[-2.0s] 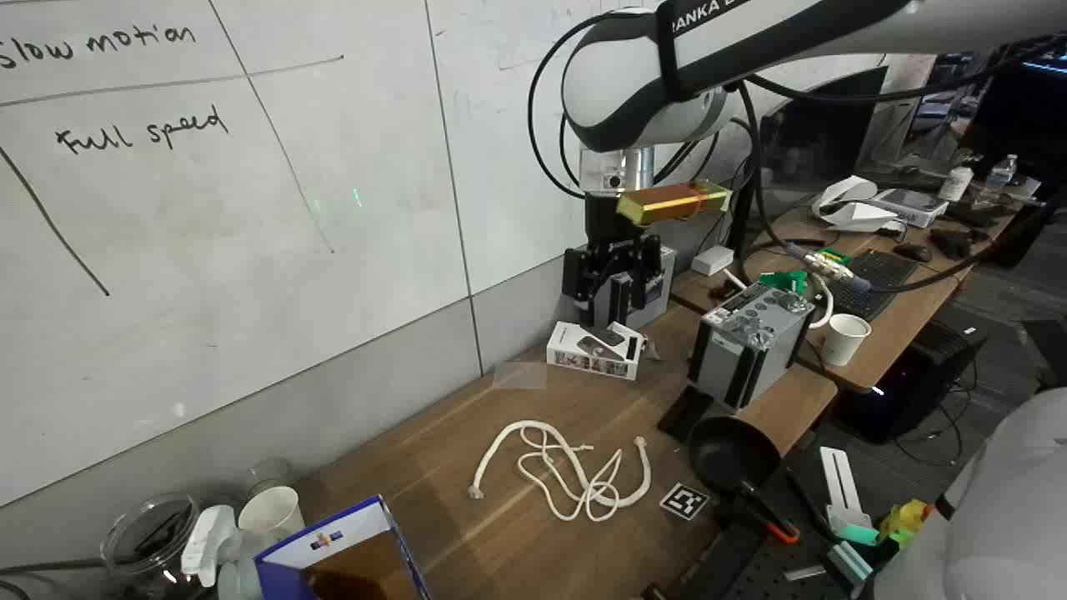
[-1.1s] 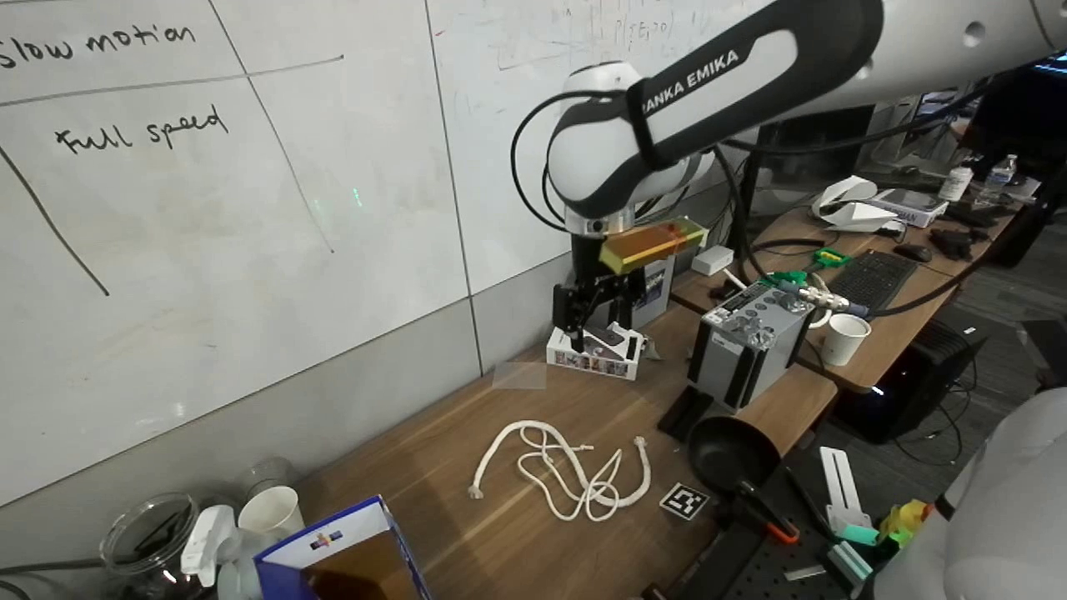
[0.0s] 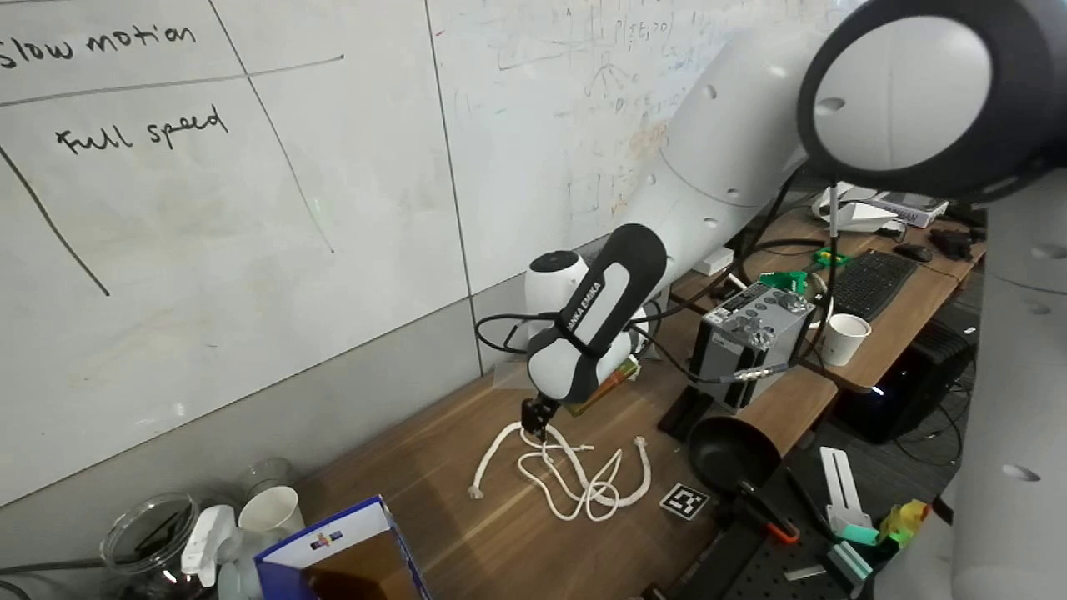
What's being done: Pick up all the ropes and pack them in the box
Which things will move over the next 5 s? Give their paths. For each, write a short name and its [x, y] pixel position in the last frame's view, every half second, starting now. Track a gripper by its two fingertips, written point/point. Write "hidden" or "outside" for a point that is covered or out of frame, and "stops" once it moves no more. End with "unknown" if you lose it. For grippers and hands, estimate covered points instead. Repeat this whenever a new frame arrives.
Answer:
thin white rope: [572, 478] [572, 478] [572, 478] [572, 478] [572, 478] [572, 478] [574, 482] [575, 481] [554, 467] [494, 443] [433, 420]
gripper: [576, 410]/[543, 436] [560, 423]/[530, 450] [560, 443]/[530, 471] [559, 456]/[529, 484] [557, 460]/[527, 487] [559, 462]/[528, 489] [554, 468]/[532, 487] [542, 472]/[538, 475] [517, 444]/[515, 446] [474, 397]/[471, 399] [405, 340]/[401, 343]

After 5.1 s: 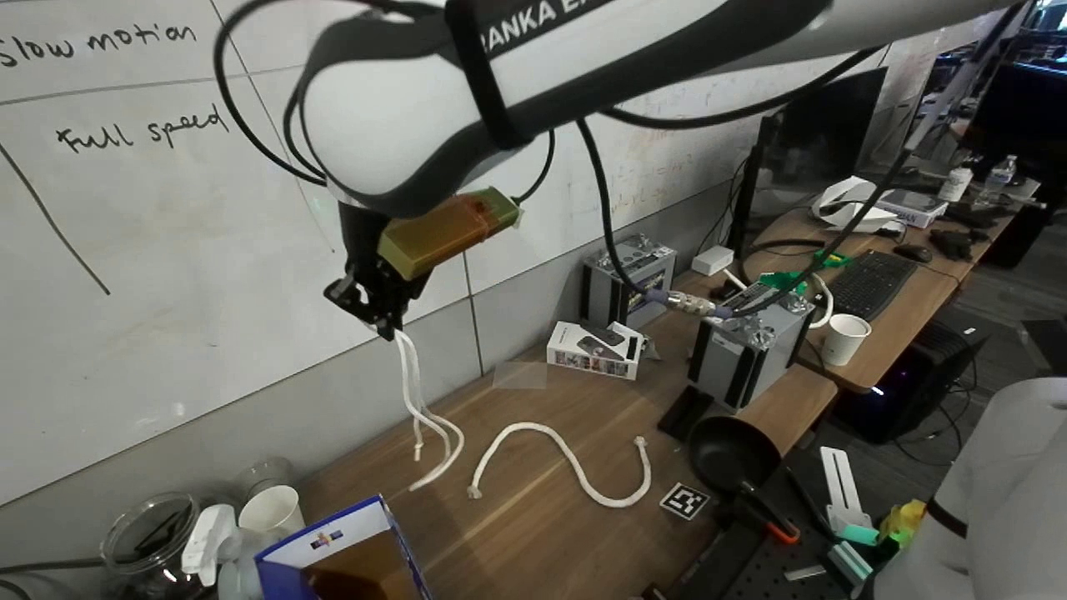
thin white rope: [425, 417] [360, 414] [332, 475] [331, 528] [342, 553] [354, 571] [365, 588] stops
gripper: [395, 332]/[391, 335] [298, 293]/[291, 297] [264, 377]/[257, 382] [267, 434]/[260, 440] [284, 465]/[272, 476] [316, 448]/[263, 506] [402, 374]/[353, 435] [527, 304]/[496, 344] [590, 334]/[565, 365] [583, 369]/[560, 397] [579, 395]/[555, 421]

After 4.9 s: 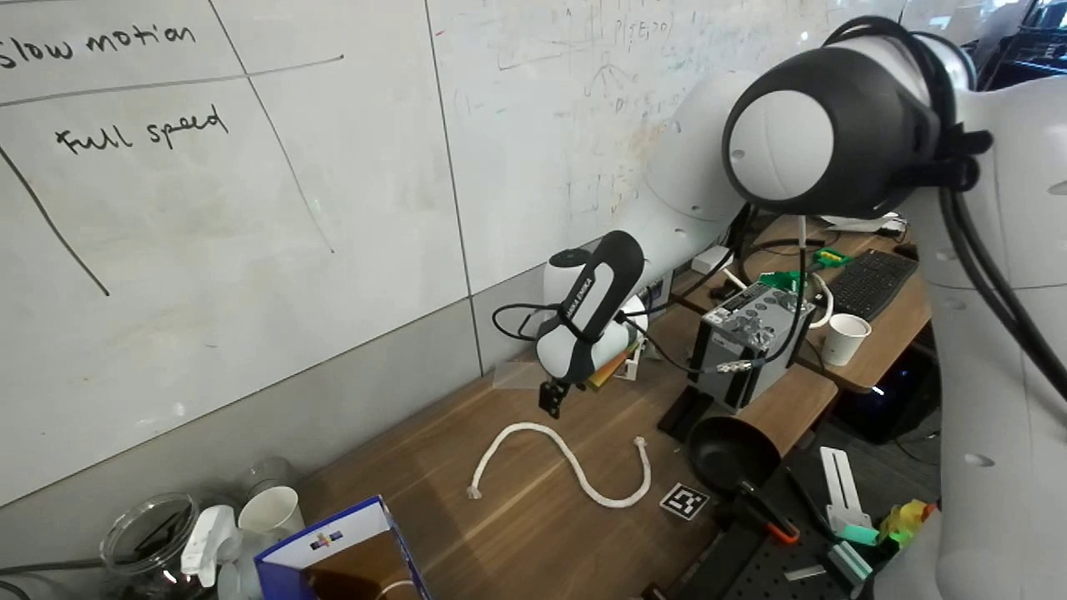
thick white braided rope: [563, 463] [563, 463] [563, 463] [563, 463] [562, 464] [554, 465] [546, 466] [513, 447] [461, 419] [418, 411] [396, 434]
gripper: [579, 388]/[555, 415] [583, 414]/[556, 438] [585, 429]/[556, 450] [588, 436]/[557, 457] [585, 441]/[560, 457] [571, 446]/[563, 451] [555, 452]/[550, 455] [518, 415]/[514, 417] [460, 376]/[455, 381] [410, 340]/[402, 347] [384, 369]/[375, 379]

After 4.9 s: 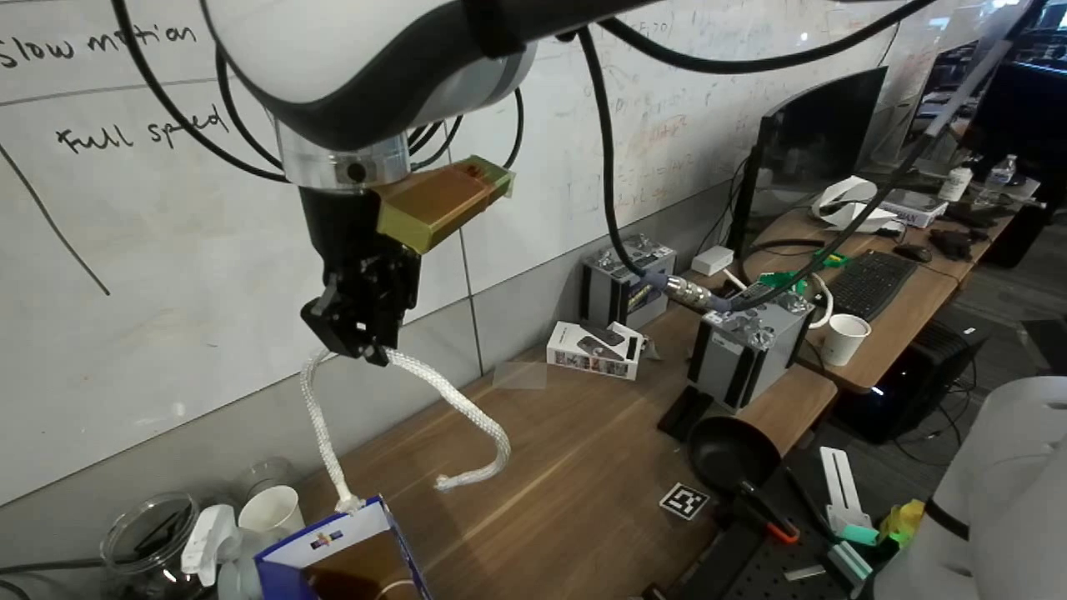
thick white braided rope: [402, 423] [381, 465] [361, 506] [343, 523] [342, 529] [339, 536] [339, 551] [343, 571] [349, 588] hidden hidden
gripper: [389, 353]/[379, 362] [369, 412]/[360, 423] [336, 436]/[326, 447] [303, 441]/[289, 453] [305, 452]/[291, 463] [314, 455]/[300, 464] [290, 466]/[274, 475] [309, 512]/[295, 521] [347, 548]/[333, 558] [374, 542]/[337, 576] [471, 481]/[421, 554]

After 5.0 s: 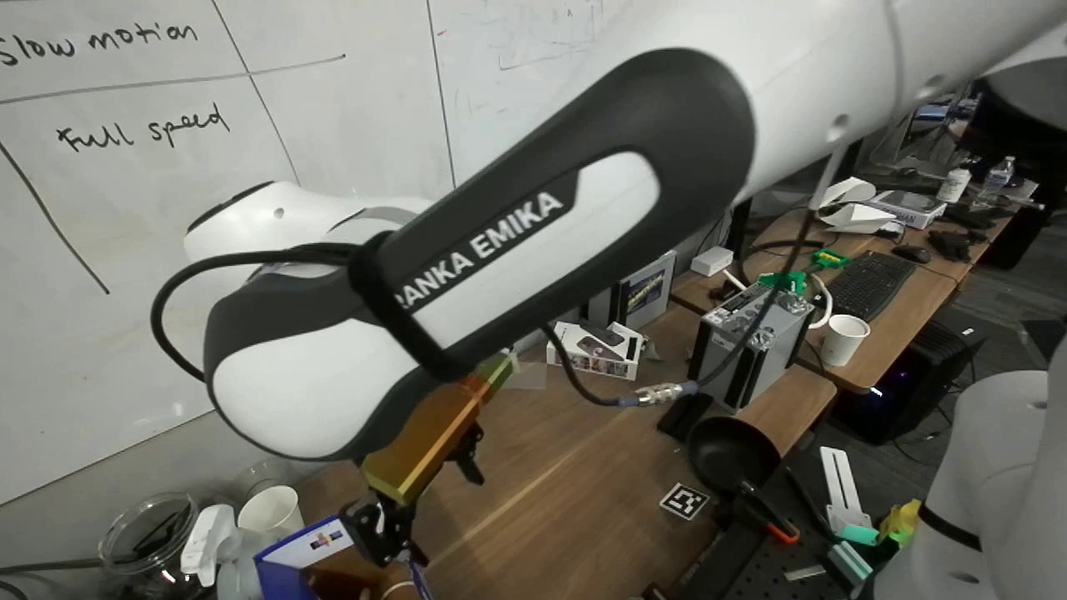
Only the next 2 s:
gripper: [471, 481]/[421, 554] [570, 424]/[512, 488] [677, 384]/[616, 432] [749, 374]/[698, 423] [753, 340]/[718, 387]

